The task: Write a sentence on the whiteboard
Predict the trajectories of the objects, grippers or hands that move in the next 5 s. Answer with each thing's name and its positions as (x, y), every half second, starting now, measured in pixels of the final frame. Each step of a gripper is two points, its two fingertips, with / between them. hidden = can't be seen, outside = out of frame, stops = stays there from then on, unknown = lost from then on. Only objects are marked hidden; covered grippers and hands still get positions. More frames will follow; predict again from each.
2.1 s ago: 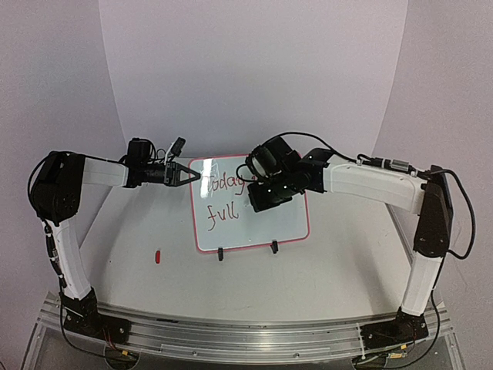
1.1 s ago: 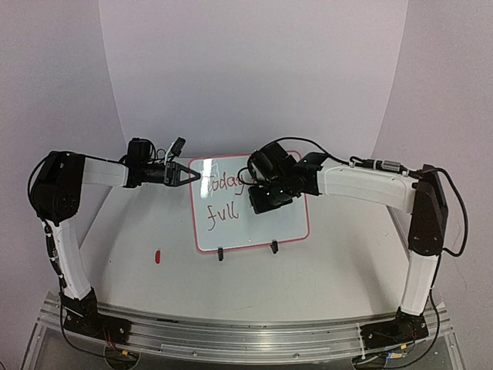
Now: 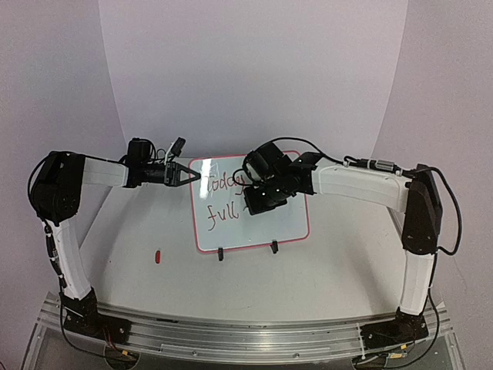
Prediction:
red marker: (253, 201) (255, 200) (256, 200) (258, 197) (264, 190) (265, 188) (263, 190) (263, 190) (262, 190) (263, 196) (261, 205)
robot's right gripper: (251, 206)/(252, 205) (254, 208)/(255, 208) (256, 206)/(257, 206) (256, 202)/(258, 202) (261, 196)/(262, 196) (262, 190)/(263, 190) (263, 192)/(264, 192) (262, 194)/(263, 193) (261, 195)/(262, 194) (262, 204)/(263, 204) (259, 212)/(260, 212)

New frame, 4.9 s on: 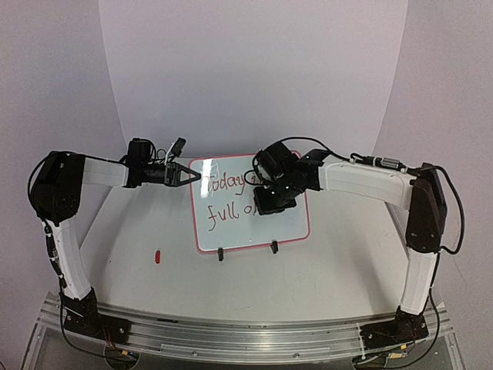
red marker: (263, 202) (257, 211) (254, 211) (262, 195) (261, 196) (260, 199) (259, 200) (259, 201) (261, 201) (265, 198) (270, 192)
robot's right gripper: (260, 210)/(262, 209) (254, 221)/(255, 221) (251, 218)/(252, 218) (259, 196)/(260, 196) (260, 204)/(261, 204) (259, 204)/(261, 204) (259, 205)/(260, 205) (259, 205)/(261, 205) (263, 205)/(264, 205) (264, 205)/(265, 204) (273, 193)/(274, 193)

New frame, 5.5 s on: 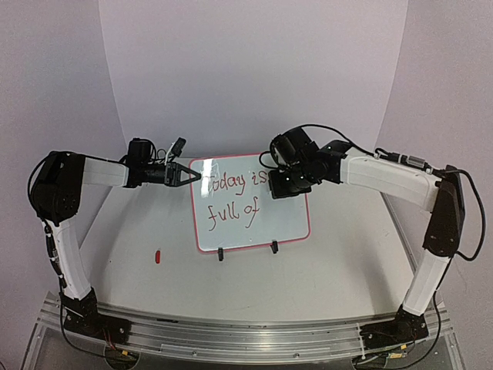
red marker: (275, 186) (275, 186) (274, 190) (275, 197) (276, 198) (277, 198) (277, 196) (278, 192) stops
robot's right gripper: (275, 190)/(276, 189) (275, 191)/(276, 190) (274, 195)/(276, 195) (275, 204)/(276, 204) (276, 205)/(277, 205) (277, 204)/(278, 204) (277, 202)/(278, 202) (277, 198)/(278, 197) stops

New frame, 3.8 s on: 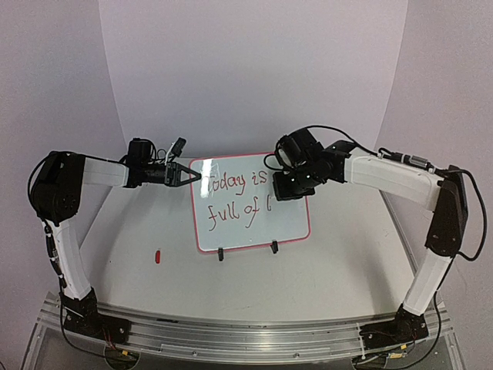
robot's right gripper: (278, 193)/(279, 193) (278, 191)/(279, 191) (278, 194)/(279, 194) (278, 194)/(279, 194) (279, 194)/(280, 194) (278, 197)/(279, 197) (279, 198)/(280, 198) (279, 198)/(280, 197) (279, 201)/(280, 201) stops

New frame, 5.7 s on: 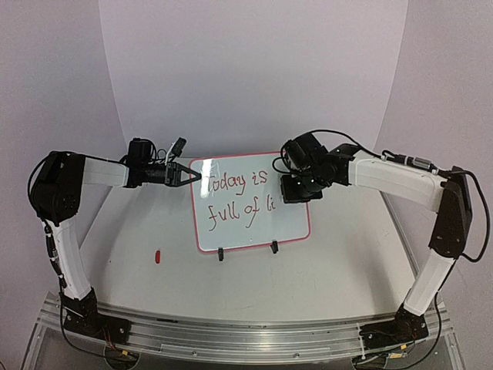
red marker: (286, 191) (283, 192) (281, 193) (281, 194) (282, 195) (283, 194) (282, 192) (282, 194) (283, 200) (282, 202) (279, 204)
robot's right gripper: (287, 196)/(289, 196) (287, 199)/(288, 199) (284, 197)/(285, 197) (282, 200)/(283, 200) (287, 202)/(288, 202) (286, 199)/(287, 199) (286, 198)/(287, 198) (285, 197)/(286, 196) (287, 206)/(288, 206) (285, 209)/(286, 209) (280, 211)/(281, 211)

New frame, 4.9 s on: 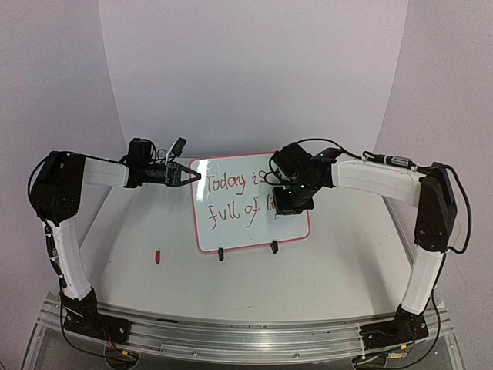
red marker: (279, 204) (278, 203) (285, 188) (291, 181) (289, 180) (288, 181) (288, 185) (289, 190) stops
robot's right gripper: (281, 211)/(282, 211) (279, 211)/(280, 211) (284, 193)/(285, 193) (291, 186)/(292, 186) (289, 184)/(290, 184) (289, 186)/(291, 186) (289, 187)/(290, 187) (289, 195)/(290, 195) (290, 202)/(291, 202) stops

